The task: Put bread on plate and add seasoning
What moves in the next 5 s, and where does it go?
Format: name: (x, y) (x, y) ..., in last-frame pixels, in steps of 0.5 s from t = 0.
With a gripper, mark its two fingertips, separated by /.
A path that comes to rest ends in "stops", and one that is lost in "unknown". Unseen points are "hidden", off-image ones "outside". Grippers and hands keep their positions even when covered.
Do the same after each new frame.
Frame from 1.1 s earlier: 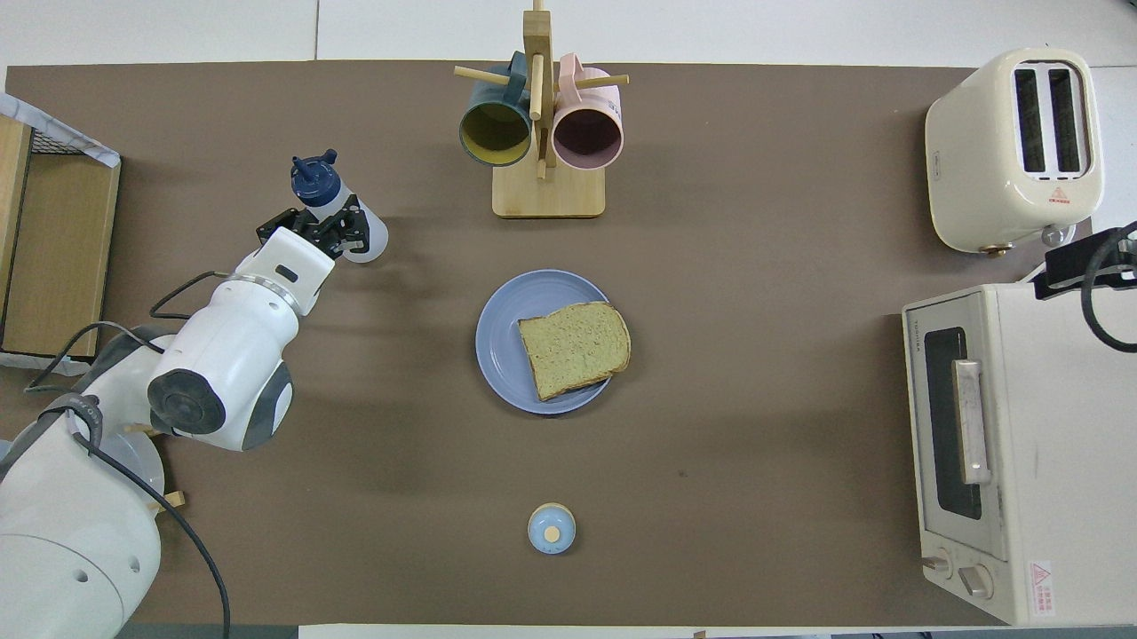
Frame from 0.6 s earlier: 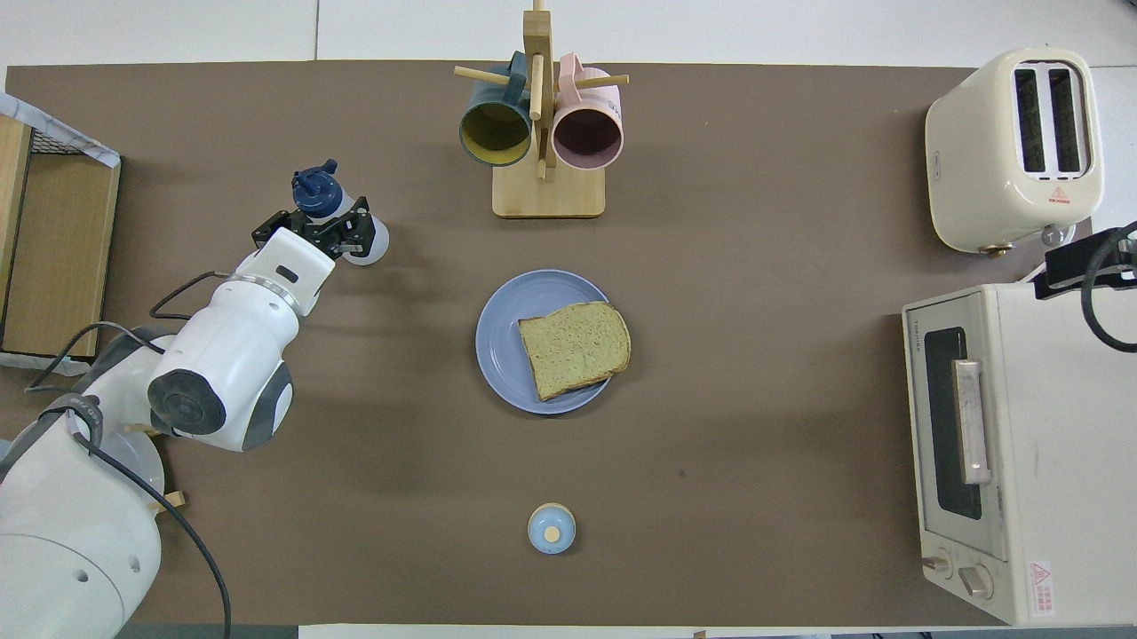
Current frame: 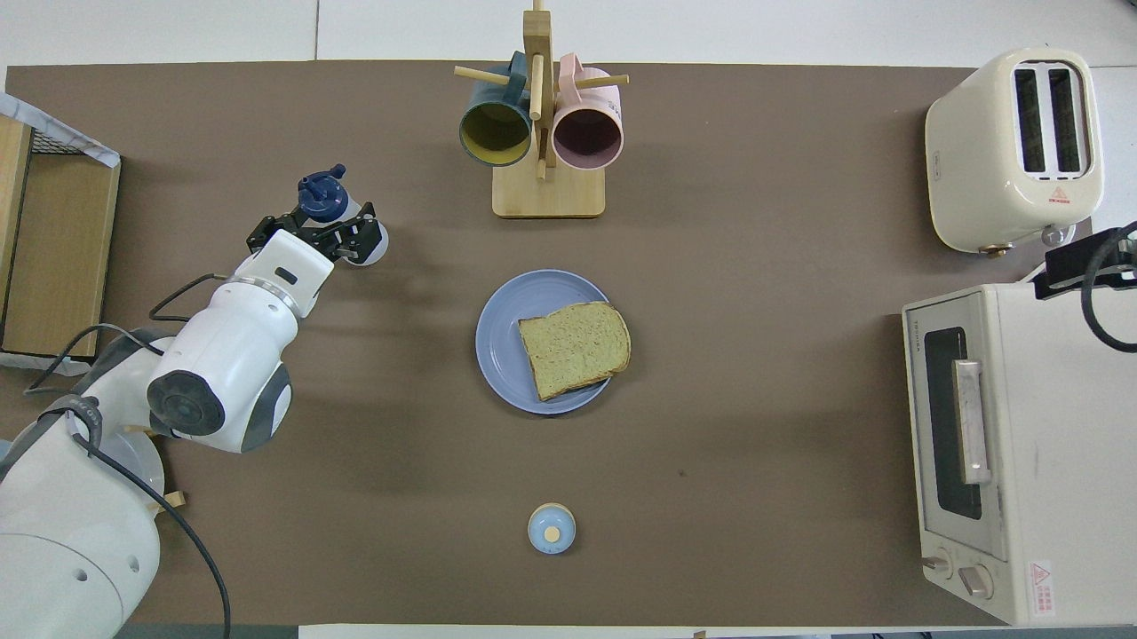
robot's left gripper: (364, 204)/(305, 203) (360, 218)/(299, 218) (362, 235)/(301, 235) (361, 257)/(299, 256) (355, 284)/(294, 282) (332, 304)/(266, 303) (301, 308)/(227, 308) (276, 300)/(195, 302) (253, 287)/(169, 293) (235, 248)/(146, 257) (201, 242)/(105, 251)

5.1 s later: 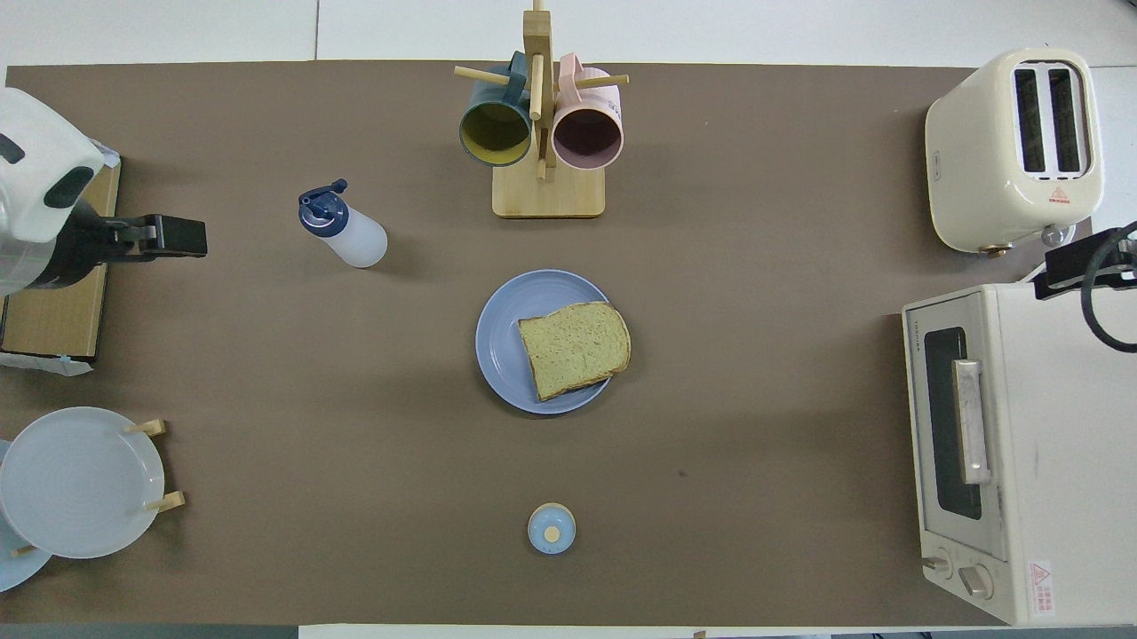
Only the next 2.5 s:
robot's left gripper: (192, 243)/(94, 251) (187, 297)/(87, 300) (204, 323)/(107, 324) (198, 308)/(99, 310) stops

